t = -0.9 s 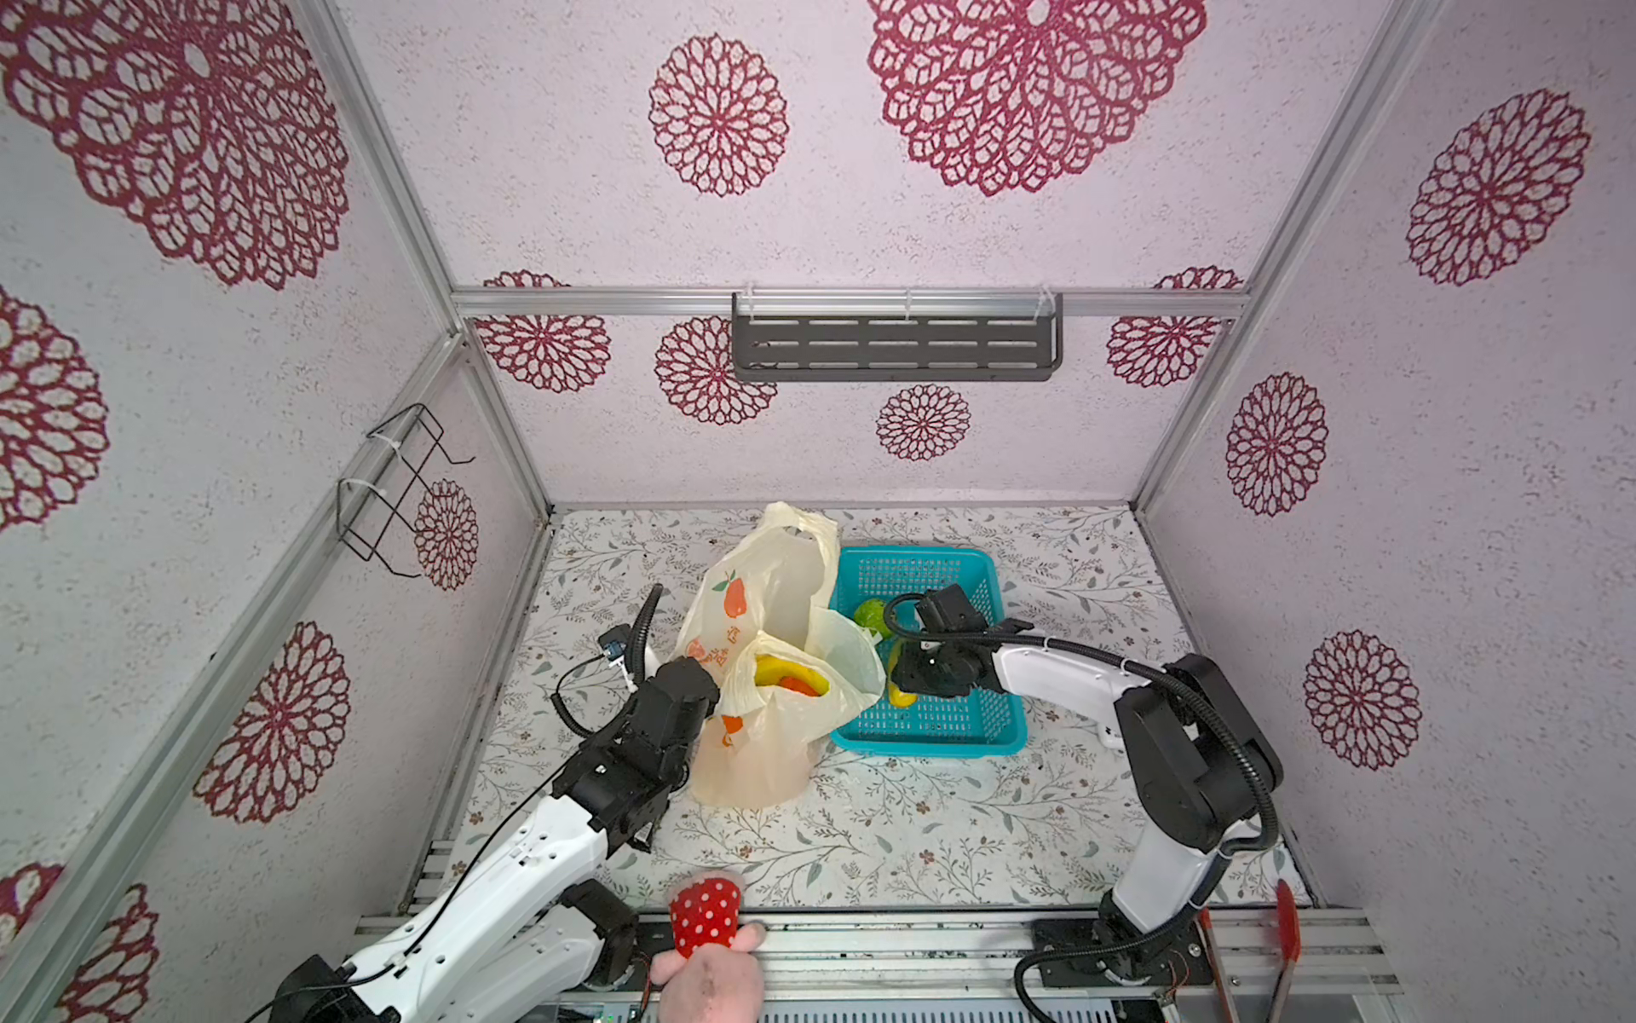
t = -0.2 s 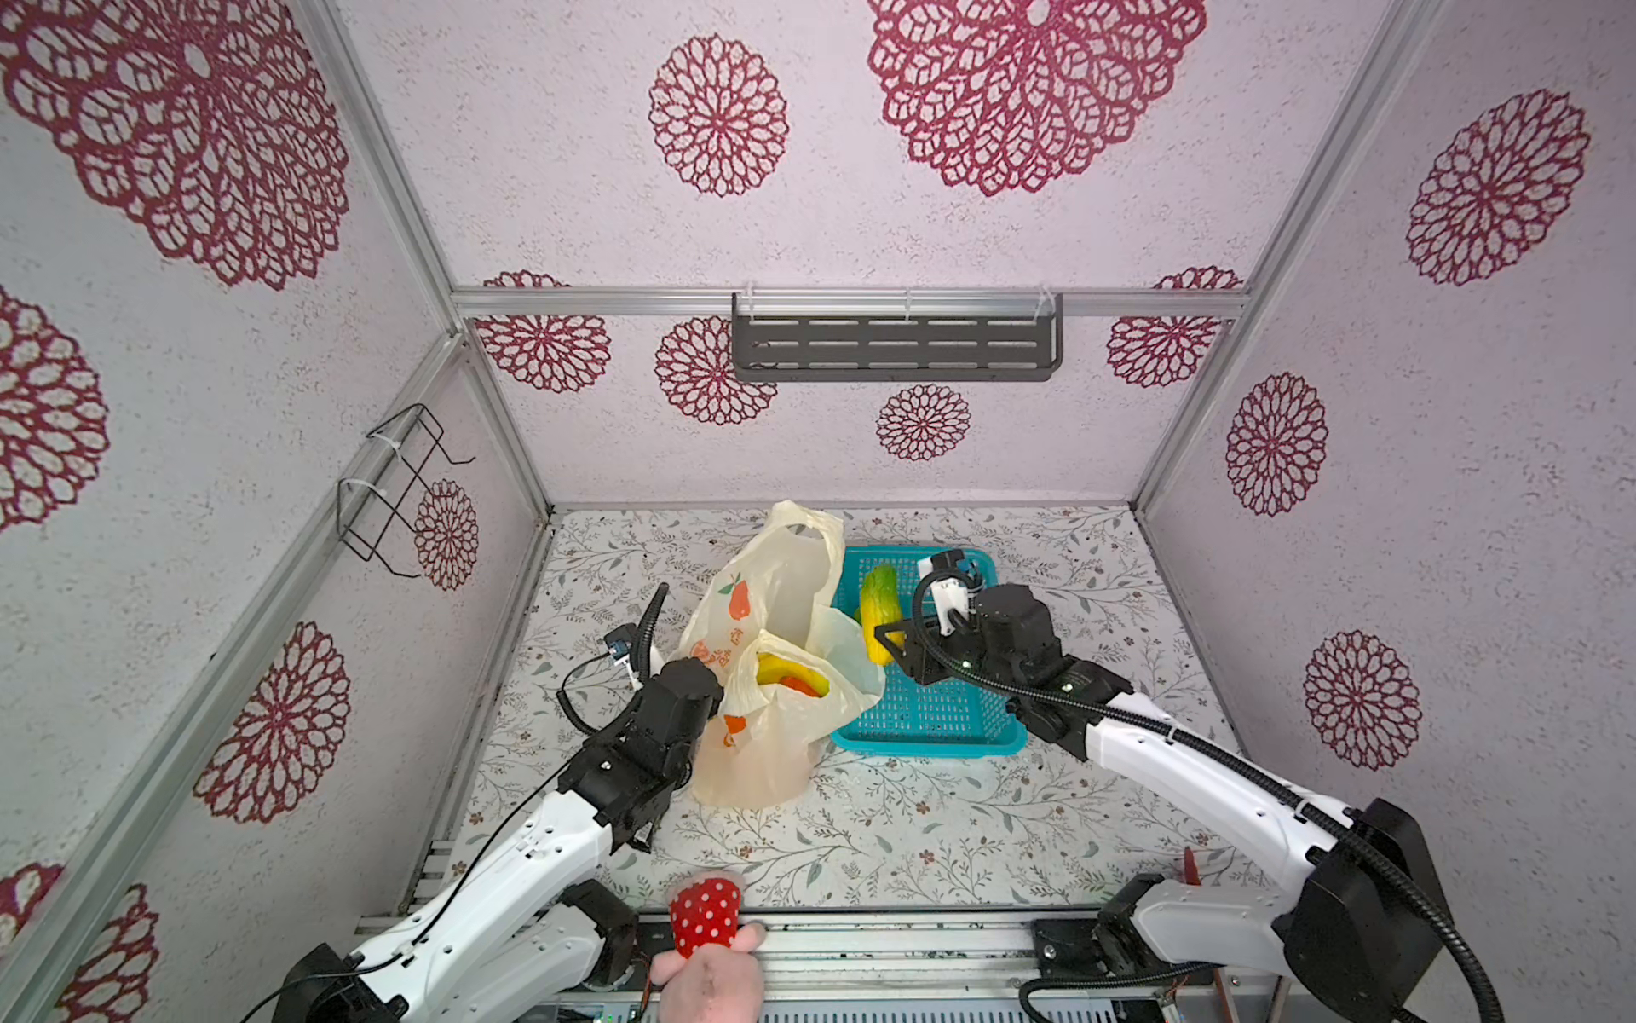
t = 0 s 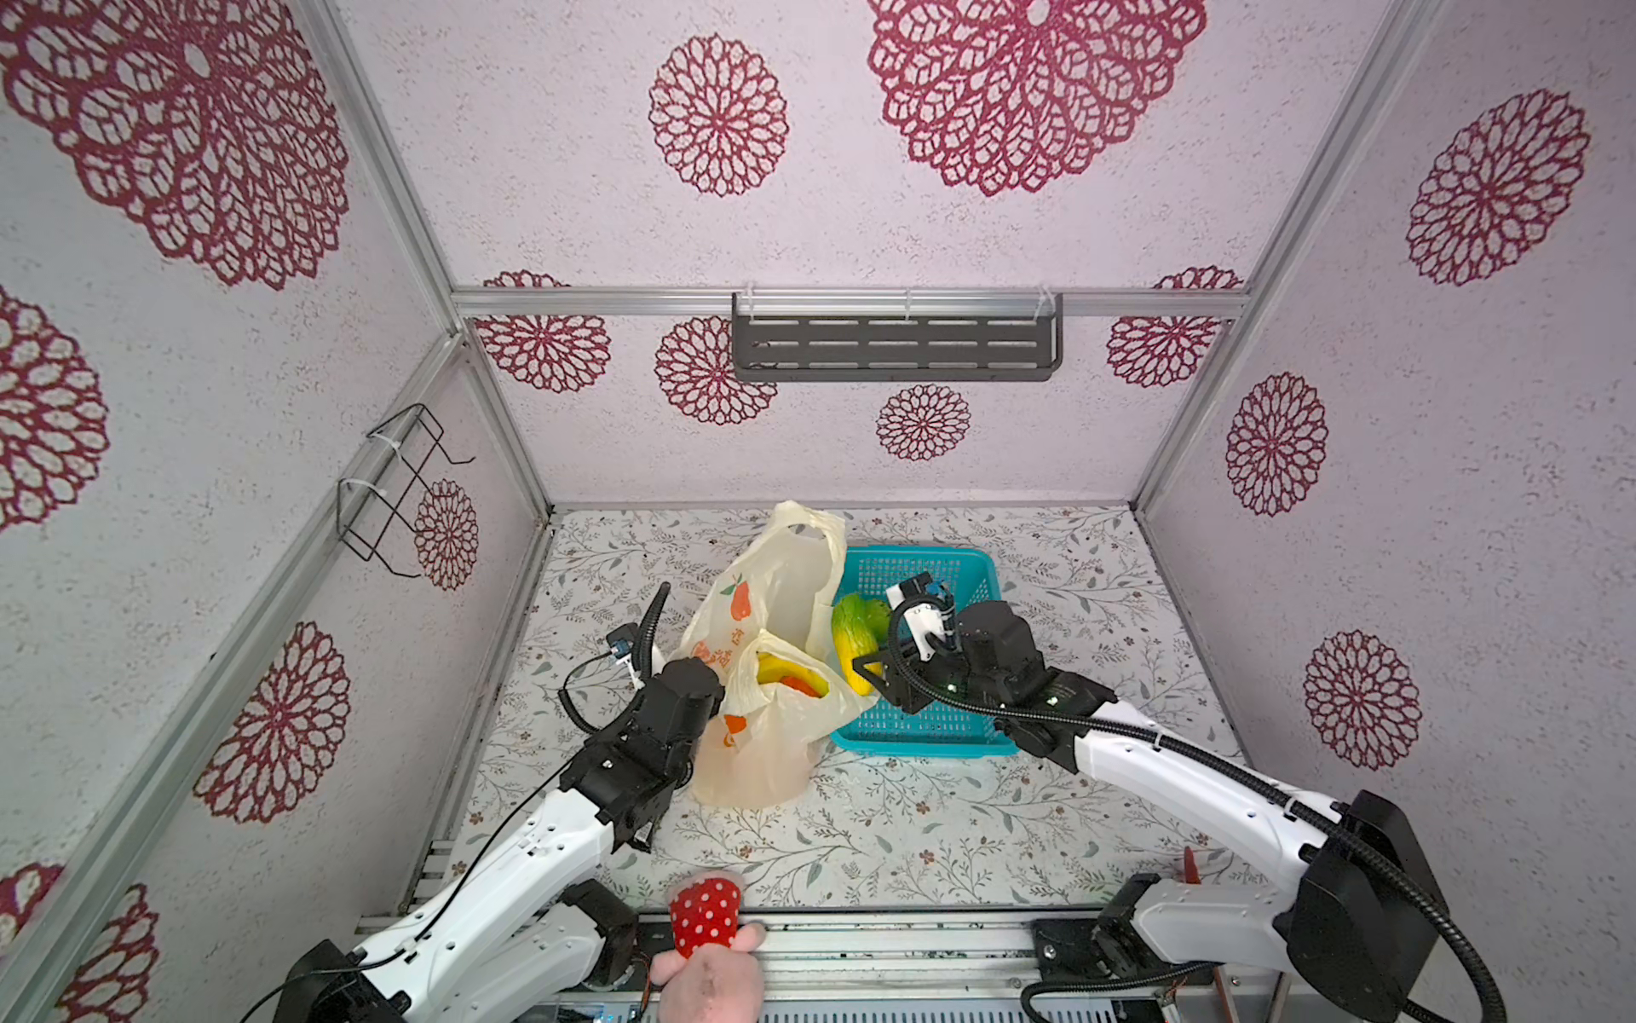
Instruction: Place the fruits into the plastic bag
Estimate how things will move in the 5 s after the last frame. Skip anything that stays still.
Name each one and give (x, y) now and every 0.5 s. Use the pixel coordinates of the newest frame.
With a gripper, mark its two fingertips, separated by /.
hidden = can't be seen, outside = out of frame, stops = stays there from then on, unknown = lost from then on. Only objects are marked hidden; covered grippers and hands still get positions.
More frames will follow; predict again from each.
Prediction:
green-yellow mango: (859, 642) (815, 648) (788, 669) (785, 680) (785, 680) (785, 680) (785, 680) (785, 680) (784, 675) (782, 670) (794, 677)
round green fruit: hidden hidden hidden (874, 619) (874, 619) (879, 621) (893, 625) (918, 609) (868, 646) (819, 683) (815, 693)
robot's right gripper: (854, 665)/(872, 656) (810, 681)/(826, 670) (811, 681)/(846, 661) (895, 614)/(938, 608) (868, 597)/(916, 602) (859, 620)/(902, 620) (878, 635)/(909, 634) (904, 623)/(932, 615) (811, 682)/(833, 667) (801, 691)/(836, 666) (901, 590)/(954, 580)

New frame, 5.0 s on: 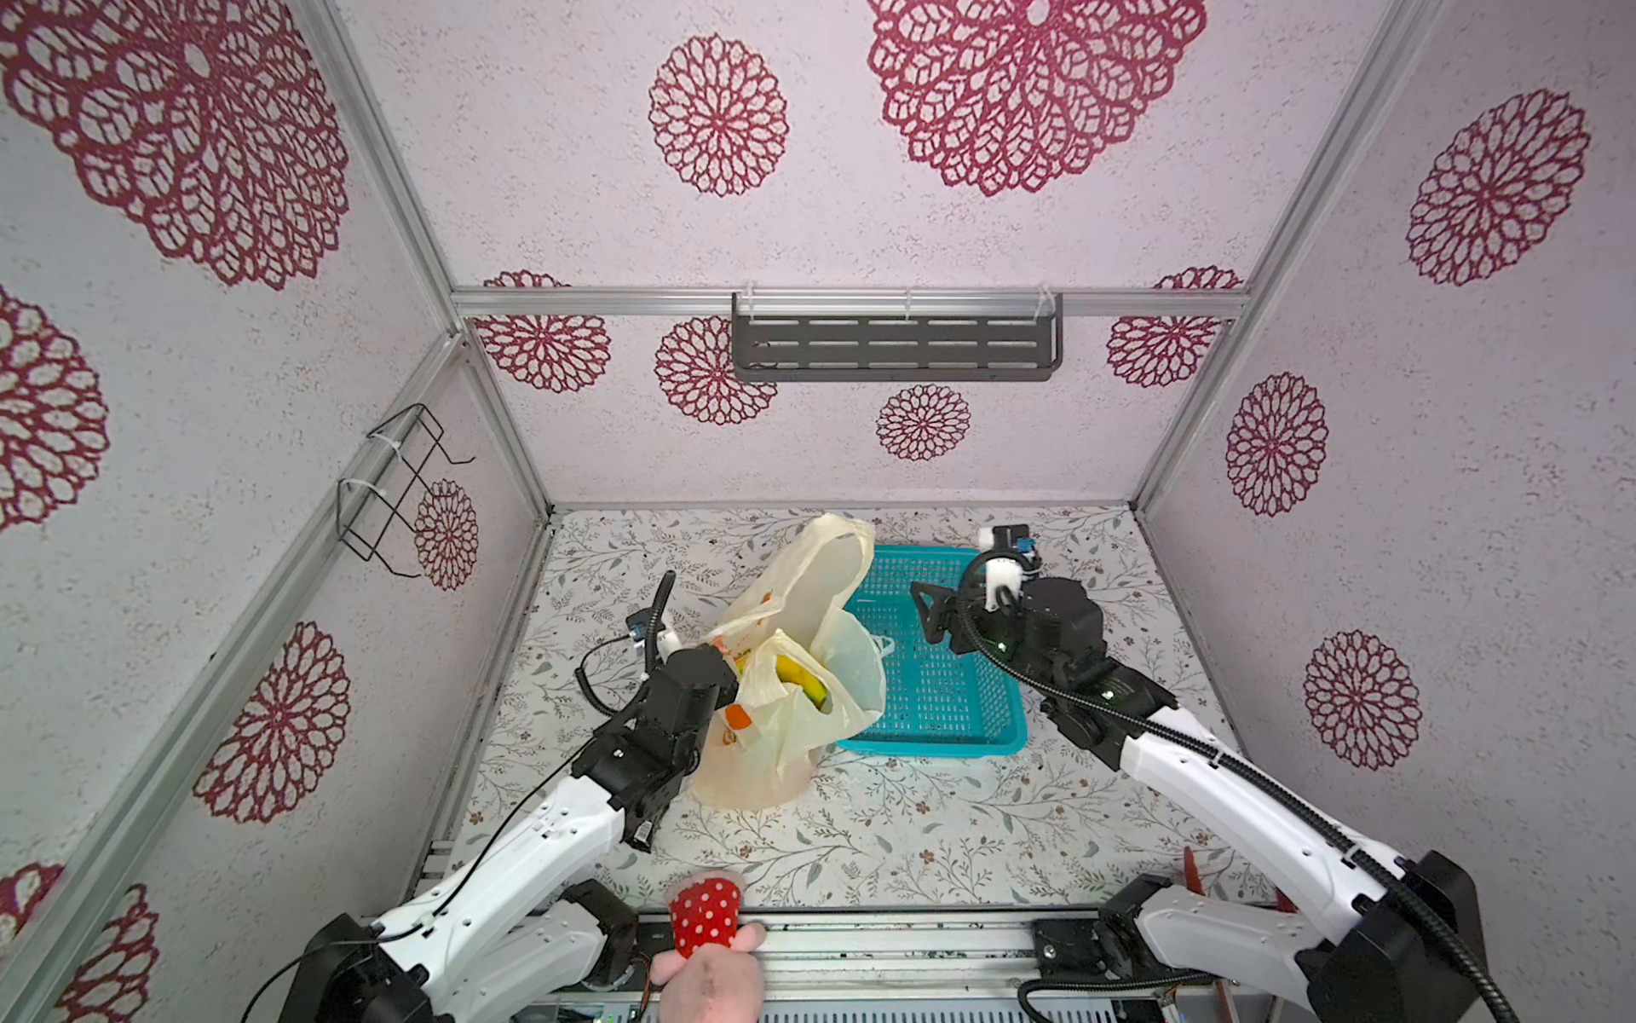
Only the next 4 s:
robot's left gripper: (707, 650)/(708, 649) (710, 603)/(773, 583) (520, 669)/(586, 619) (502, 742)/(562, 696) (518, 673)/(578, 638) (540, 661)/(601, 635) (540, 648)/(602, 622) stops
robot's right gripper: (912, 587)/(965, 580) (989, 580)/(1047, 594) (1070, 627)/(1139, 654) (1082, 675)/(1152, 697) (1074, 650)/(1142, 666) stops

